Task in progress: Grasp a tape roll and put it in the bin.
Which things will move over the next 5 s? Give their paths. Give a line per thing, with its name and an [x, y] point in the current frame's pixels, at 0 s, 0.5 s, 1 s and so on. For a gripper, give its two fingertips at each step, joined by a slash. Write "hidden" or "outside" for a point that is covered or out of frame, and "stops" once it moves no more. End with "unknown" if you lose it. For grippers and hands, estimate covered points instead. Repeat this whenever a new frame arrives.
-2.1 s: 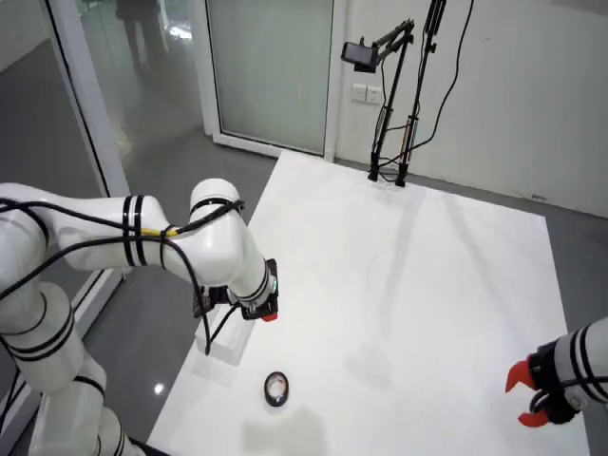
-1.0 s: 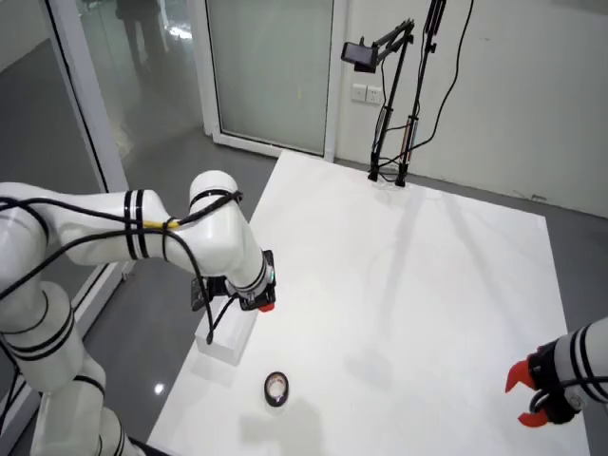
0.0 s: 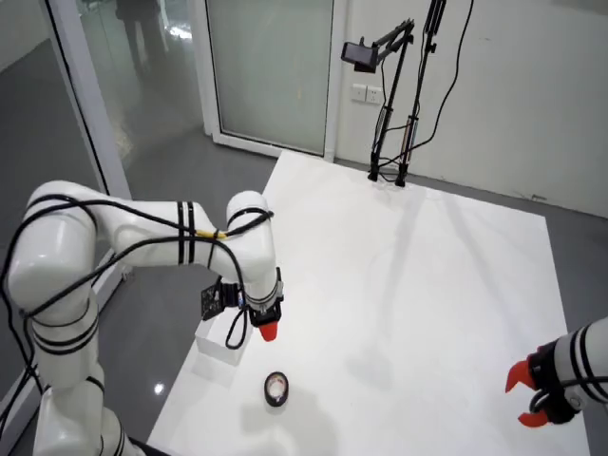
black tape roll: [276, 389] [276, 389] [276, 389] [276, 389] [276, 389] [277, 387] [281, 379] [282, 370] [283, 360] [263, 330] [244, 308]
gripper: [267, 302]/[270, 335] [273, 324]/[274, 360] [276, 344]/[277, 379] [275, 354]/[276, 388] [274, 358]/[276, 391] [279, 355]/[282, 387] [285, 369]/[286, 372] [289, 369]/[289, 370] [287, 353]/[287, 354] [267, 320]/[267, 320] [244, 294]/[244, 295]

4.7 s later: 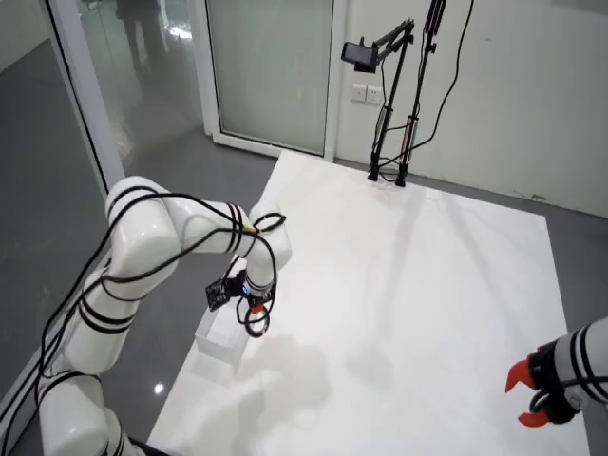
black tape roll: [257, 320] [236, 300] [230, 304] [226, 306] [227, 310] [228, 314] stops
gripper: [257, 308]/[257, 309] [236, 288]/[236, 288] [228, 290]/[228, 290] [228, 297]/[228, 298] [230, 298]/[230, 299] [230, 291]/[237, 312] [238, 299]/[239, 299] [250, 276]/[251, 276] [279, 279]/[279, 279] [298, 322]/[298, 323] [303, 367]/[303, 367]

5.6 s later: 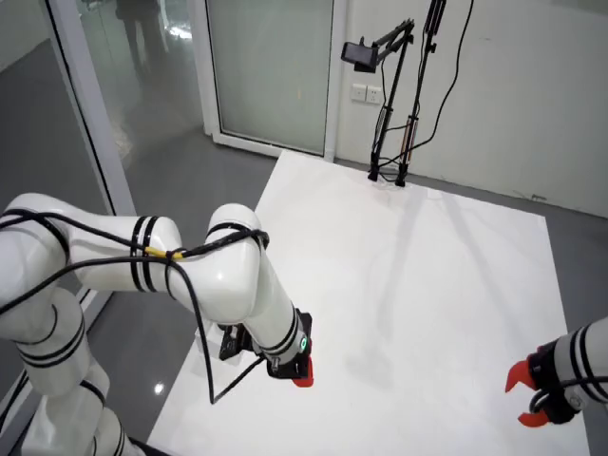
gripper: [302, 374]/[302, 375] [302, 357]/[302, 357] [298, 325]/[298, 325] [294, 305]/[294, 305] [297, 314]/[297, 314] [297, 315]/[297, 316] [295, 305]/[295, 306] [295, 309]/[295, 309] [297, 314]/[297, 314] [295, 308]/[295, 309] [295, 308]/[295, 308]

